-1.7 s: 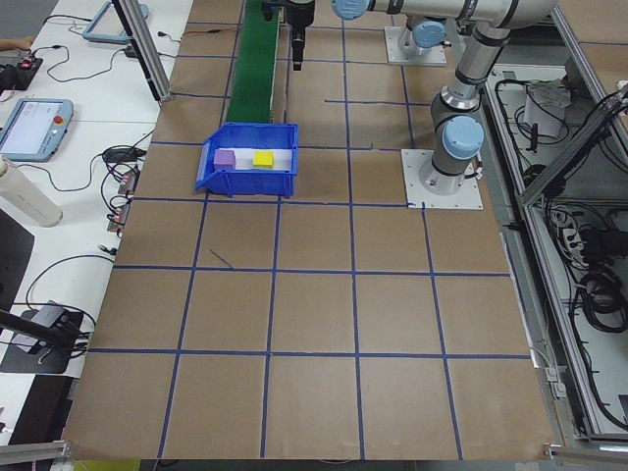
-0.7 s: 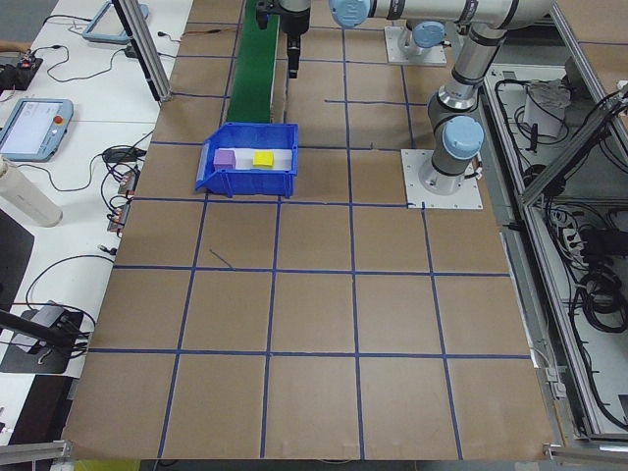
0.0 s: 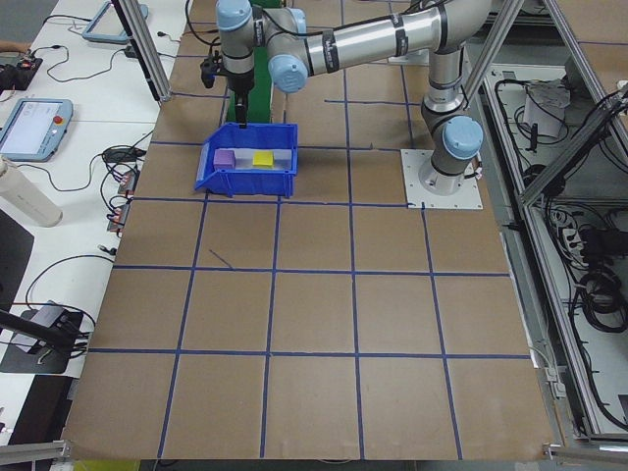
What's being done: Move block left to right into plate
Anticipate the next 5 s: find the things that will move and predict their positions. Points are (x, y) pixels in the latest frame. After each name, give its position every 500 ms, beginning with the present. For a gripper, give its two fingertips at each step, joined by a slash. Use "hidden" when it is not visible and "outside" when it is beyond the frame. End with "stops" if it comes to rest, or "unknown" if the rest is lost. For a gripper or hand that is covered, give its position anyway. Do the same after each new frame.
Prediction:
purple block: (225, 160) (225, 160) (225, 160) (224, 160) (224, 159) (225, 147) (231, 121) (240, 100) (244, 96) (247, 96) (249, 95)
robot's left gripper: (243, 127)/(245, 106) (222, 154)/(226, 133) (216, 164)/(222, 144) (220, 171)/(225, 154) (221, 171)/(224, 162) (218, 157)/(221, 148) (227, 119)/(229, 109) (237, 103)/(238, 94) (245, 111)/(247, 99) (246, 105)/(249, 87) (246, 84)/(249, 66)

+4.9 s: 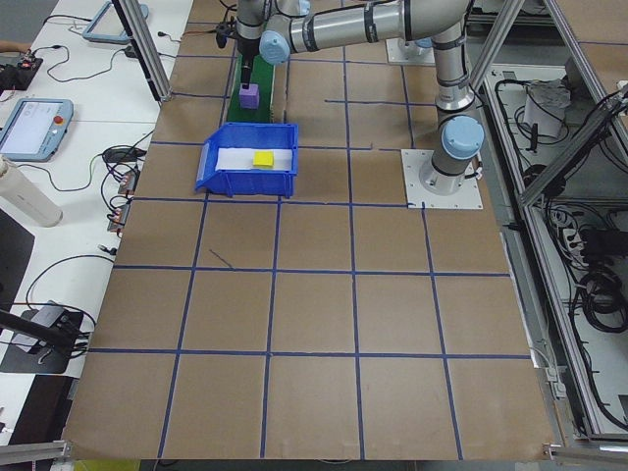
purple block: (249, 96) (250, 90) (250, 85) (251, 79) (252, 73) (253, 67) (254, 62) hidden hidden hidden hidden
yellow block: (263, 161) (263, 161) (263, 161) (263, 161) (263, 161) (263, 161) (263, 161) (250, 144) (241, 127) (248, 113) (256, 99)
robot's left gripper: (245, 88)/(249, 70) (242, 96)/(243, 76) (247, 133)/(250, 113) (258, 154)/(262, 134) (260, 167)/(263, 147) (257, 173)/(260, 155) (260, 172)/(261, 162) (247, 163)/(249, 152) (232, 133)/(234, 123) (234, 106)/(235, 97) (249, 109)/(251, 97)
robot's right gripper: outside outside outside outside outside (274, 6)/outside (260, 21)/(263, 15) (255, 27)/(260, 21) (254, 28)/(259, 22) (252, 32)/(258, 26) (251, 34)/(257, 28)

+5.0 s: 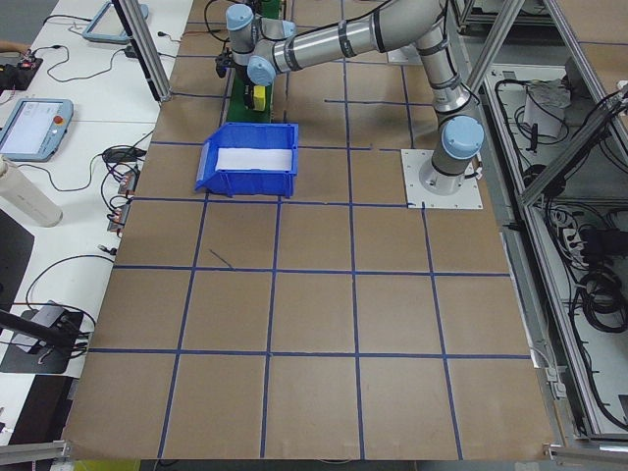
yellow block: (256, 98) (256, 95) (257, 91) (257, 87) (257, 81) (258, 75) (259, 69) (259, 63) (260, 58) (260, 53) (261, 48)
robot's left gripper: (250, 109)/(252, 96) (251, 108)/(253, 91) (247, 86)/(247, 68) (260, 57)/(260, 37) (286, 56)/(288, 37) (297, 64)/(299, 46) stops
robot's right gripper: (251, 34)/(257, 28) (253, 41)/(255, 38) (251, 27)/(251, 24) outside outside outside outside outside outside outside outside

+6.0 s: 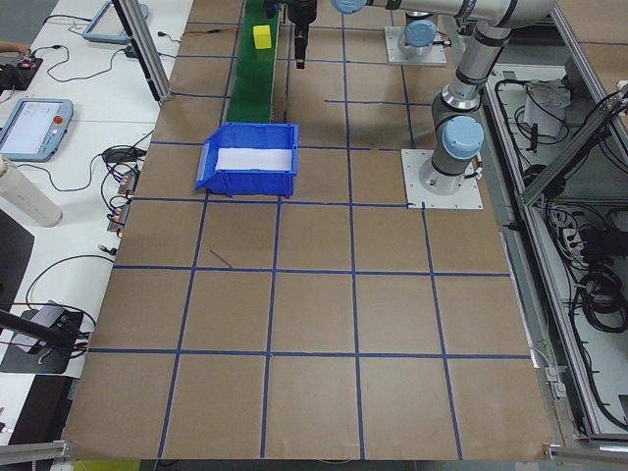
yellow block: (262, 37) (262, 33) (263, 28) (264, 24) hidden hidden hidden hidden hidden hidden hidden
robot's right gripper: (273, 15)/(275, 6) (266, 21)/(268, 12) (263, 24)/(264, 16) (264, 32)/(265, 27) (267, 23)/(267, 18) outside outside outside outside outside outside

